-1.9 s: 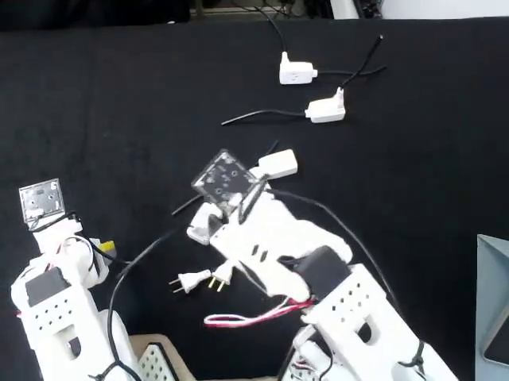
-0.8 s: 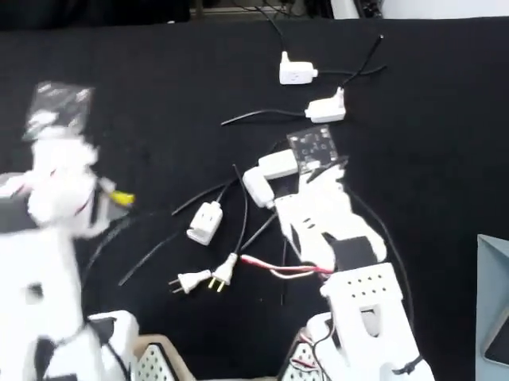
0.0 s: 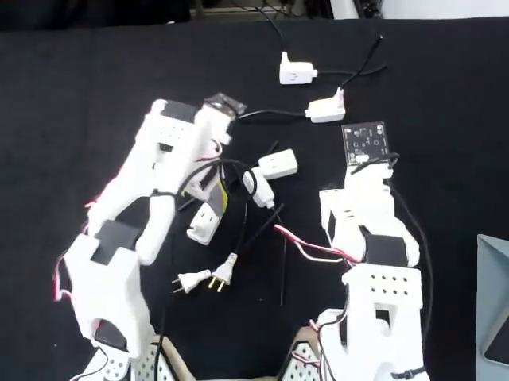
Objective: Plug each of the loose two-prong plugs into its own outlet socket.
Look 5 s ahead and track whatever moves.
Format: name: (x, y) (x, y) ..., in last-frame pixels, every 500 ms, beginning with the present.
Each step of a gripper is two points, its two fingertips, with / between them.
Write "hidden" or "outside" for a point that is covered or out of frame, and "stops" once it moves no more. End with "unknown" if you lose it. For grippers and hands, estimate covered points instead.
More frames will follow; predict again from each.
white socket with plug attached: (204, 223) (196, 219) (193, 189) (205, 150) (205, 121) (208, 123) stops
left gripper: (196, 211)/(224, 213) (199, 210)/(223, 212) (196, 176)/(217, 178) (202, 140)/(223, 142) (201, 110)/(222, 110) (190, 96)/(218, 95) (179, 88)/(207, 86) (177, 97)/(197, 96) (133, 151)/(151, 148) (94, 196)/(110, 193) (78, 215)/(92, 212)
right gripper: (328, 187)/(344, 186) (328, 187)/(344, 186) (328, 187)/(344, 186) (328, 187)/(344, 186) (328, 187)/(344, 186) (328, 187)/(344, 186) (328, 187)/(344, 186) (324, 187)/(340, 186) (286, 208)/(302, 203) (247, 235)/(265, 227) (222, 263)/(243, 254)

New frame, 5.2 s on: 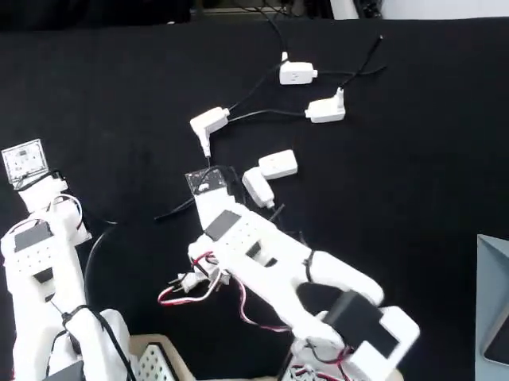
white two-prong plug: (224, 271) (225, 272) (242, 248) (257, 239) (259, 238) (258, 241) (255, 244) (255, 244) (255, 244) (242, 228) (224, 209)
left gripper: (72, 222)/(84, 220) (72, 223)/(85, 220) (73, 225)/(86, 222) (73, 225)/(86, 222) (72, 225)/(85, 222) (73, 225)/(85, 222) (73, 225)/(86, 223) (73, 225)/(86, 223) (73, 225)/(86, 223) (96, 206)/(108, 204) (124, 182)/(137, 180)
right gripper: (212, 275)/(234, 264) (217, 270)/(232, 264) (234, 247)/(248, 240) (249, 238)/(263, 230) (251, 238)/(265, 230) (251, 241)/(264, 232) (247, 244)/(261, 236) (247, 244)/(261, 236) (247, 244)/(261, 235) (233, 229)/(248, 221) (215, 212)/(231, 204)

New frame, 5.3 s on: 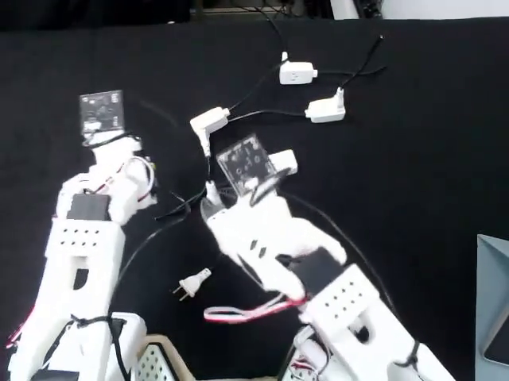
white two-prong plug: (214, 197) (213, 218) (235, 211) (270, 185) (315, 165) (335, 159) stops
white two-prong plug: (193, 283) (193, 283) (193, 283) (193, 283) (193, 283) (193, 283) (193, 283) (189, 288) (183, 289) (179, 288) (178, 287)
white outlet socket: hidden (258, 187) (258, 187) (258, 187) (258, 187) (258, 187) (259, 188) (244, 197) (211, 181) (171, 144) (171, 188)
left gripper: (142, 167)/(154, 166) (168, 175)/(178, 174) (171, 179)/(180, 178) (158, 180)/(168, 179) (178, 175)/(192, 176) (223, 165)/(245, 164) (246, 165)/(272, 161) (238, 181)/(262, 178) (212, 165)/(234, 165) (180, 127)/(202, 125) (184, 167)/(205, 170)
right gripper: (204, 201)/(221, 194) (206, 222)/(222, 214) (226, 214)/(243, 207) (259, 188)/(279, 182) (304, 161)/(324, 161) (326, 150)/(345, 154) stops

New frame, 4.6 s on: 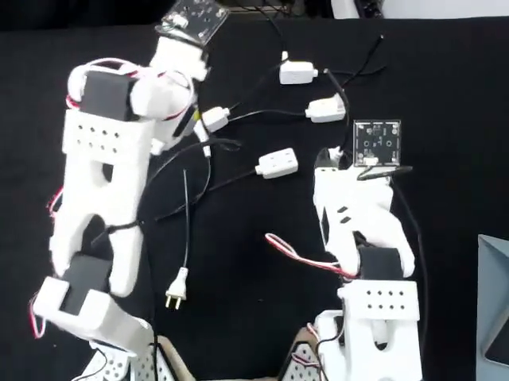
white two-prong plug: (333, 158) (333, 158) (333, 158) (328, 159) (310, 169) (292, 180) (273, 190) (252, 202) (232, 213) (224, 218) (225, 219)
white outlet socket: (163, 137) (173, 201) (196, 228) (203, 223) (208, 228) (214, 232) (217, 235) stops
left gripper: (173, 119)/(196, 117) (186, 179)/(207, 183) (200, 214)/(220, 221) (187, 198)/(208, 202) (173, 205)/(191, 207) (159, 212)/(175, 213) (144, 215)/(157, 215) (125, 214)/(138, 213) (107, 213)/(118, 211) (99, 213)/(110, 210) (99, 213)/(110, 210)
right gripper: (324, 149)/(344, 153) (324, 149)/(344, 153) (324, 149)/(344, 153) (319, 150)/(338, 154) (300, 164)/(319, 164) (281, 178)/(300, 175) (262, 192)/(281, 186) (243, 204)/(260, 197) (224, 217)/(240, 208) (217, 223)/(232, 214) (218, 224)/(233, 214)

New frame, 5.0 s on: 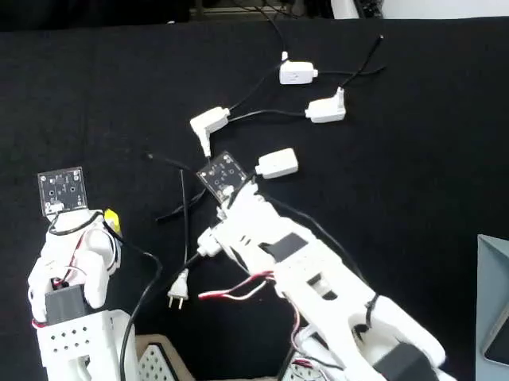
white two-prong plug: (225, 219) (219, 212) (227, 212) (224, 232) hidden (234, 230) (237, 225) (237, 223) (236, 221) (229, 221) (227, 223)
left gripper: (99, 213)/(110, 210) (99, 213)/(110, 210) (104, 193)/(131, 183) (172, 193)/(200, 190) (169, 199)/(187, 200) (114, 183)/(127, 179) (80, 181)/(90, 176) stops
right gripper: (218, 224)/(233, 214) (212, 217)/(227, 207) (218, 214)/(235, 206) (214, 229)/(231, 221) (216, 232)/(233, 223) (221, 231)/(239, 223) (227, 225)/(244, 219) (227, 223)/(244, 217) (225, 222)/(243, 215) (219, 221)/(237, 214) (218, 225)/(235, 218)

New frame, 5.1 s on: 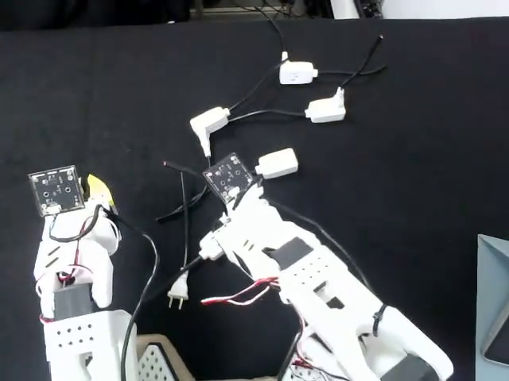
white two-prong plug: (227, 224) (228, 223) (230, 225) (233, 228) (232, 229) (231, 228) (233, 229) (236, 230) (235, 231) (242, 201) (271, 136)
white outlet socket: (220, 240) (220, 240) (220, 240) (222, 243) (222, 243) (222, 243) (223, 242) (226, 241) (225, 241) (230, 213) (256, 145)
right gripper: (218, 225)/(235, 218) (219, 225)/(236, 218) (220, 226)/(238, 219) (223, 229)/(241, 222) (223, 231)/(240, 224) (222, 231)/(239, 223) (224, 232)/(241, 224) (227, 233)/(244, 225) (227, 233)/(243, 225) (233, 204)/(250, 197) (264, 142)/(281, 132)

